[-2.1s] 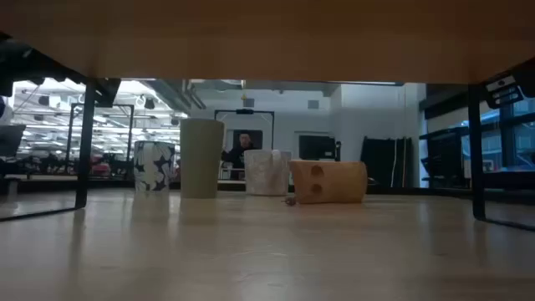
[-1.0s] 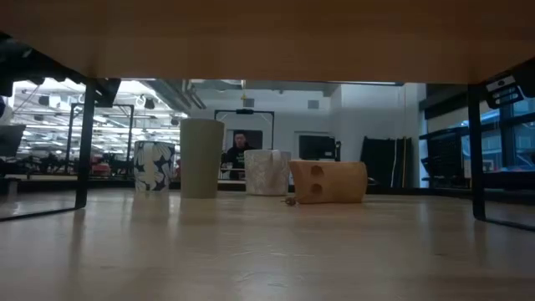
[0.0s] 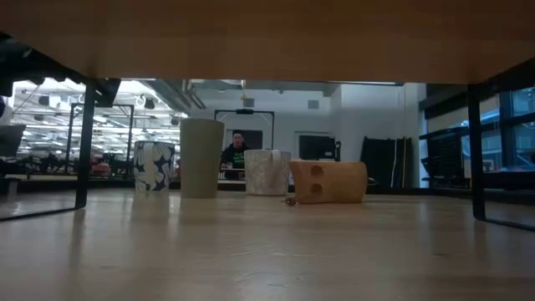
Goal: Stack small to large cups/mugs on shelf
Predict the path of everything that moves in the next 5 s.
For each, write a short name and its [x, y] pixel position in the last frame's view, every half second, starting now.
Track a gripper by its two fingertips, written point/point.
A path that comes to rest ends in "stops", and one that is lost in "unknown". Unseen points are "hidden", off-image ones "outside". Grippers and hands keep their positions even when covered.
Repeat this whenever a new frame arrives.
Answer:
right gripper: outside outside outside outside outside outside outside outside outside [377, 103]/[397, 110] [360, 128]/[382, 135]

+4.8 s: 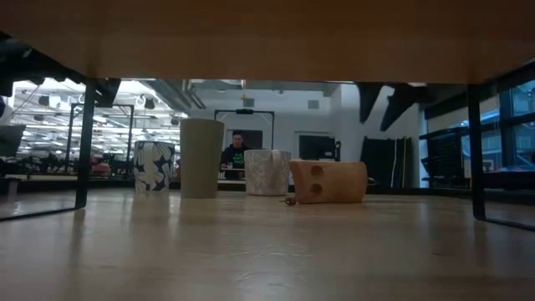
wooden cup with two-hole handle: [329, 181] [329, 181] [329, 181] [329, 181] [337, 180] [340, 150] [344, 98] hidden hidden hidden hidden
right gripper: [362, 122]/[383, 130] [357, 138]/[381, 143] [342, 160]/[366, 167] [347, 174]/[368, 179] [359, 178]/[370, 180] [360, 147]/[366, 149] [354, 107]/[361, 109] outside outside outside outside

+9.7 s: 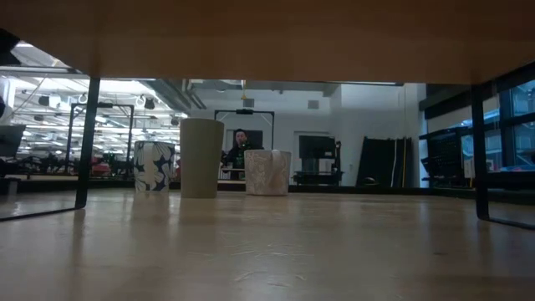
right gripper: outside outside outside [289, 103]/[302, 113] [284, 118]/[297, 126] [279, 124]/[294, 130] [281, 136]/[295, 142] [283, 149]/[297, 153] [280, 156]/[294, 159] [278, 160]/[292, 163] [281, 159]/[289, 161]

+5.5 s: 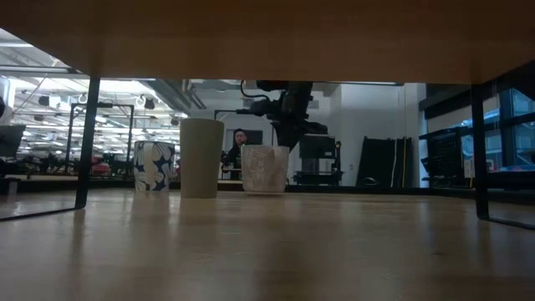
pale pink patterned mug: [264, 168] [275, 170] [274, 134] [279, 92] [273, 64] [272, 52] hidden hidden hidden hidden hidden
right gripper: [283, 155]/[287, 156] [291, 155]/[295, 156] [291, 118]/[296, 119] [297, 86]/[302, 88] outside outside outside outside outside outside outside

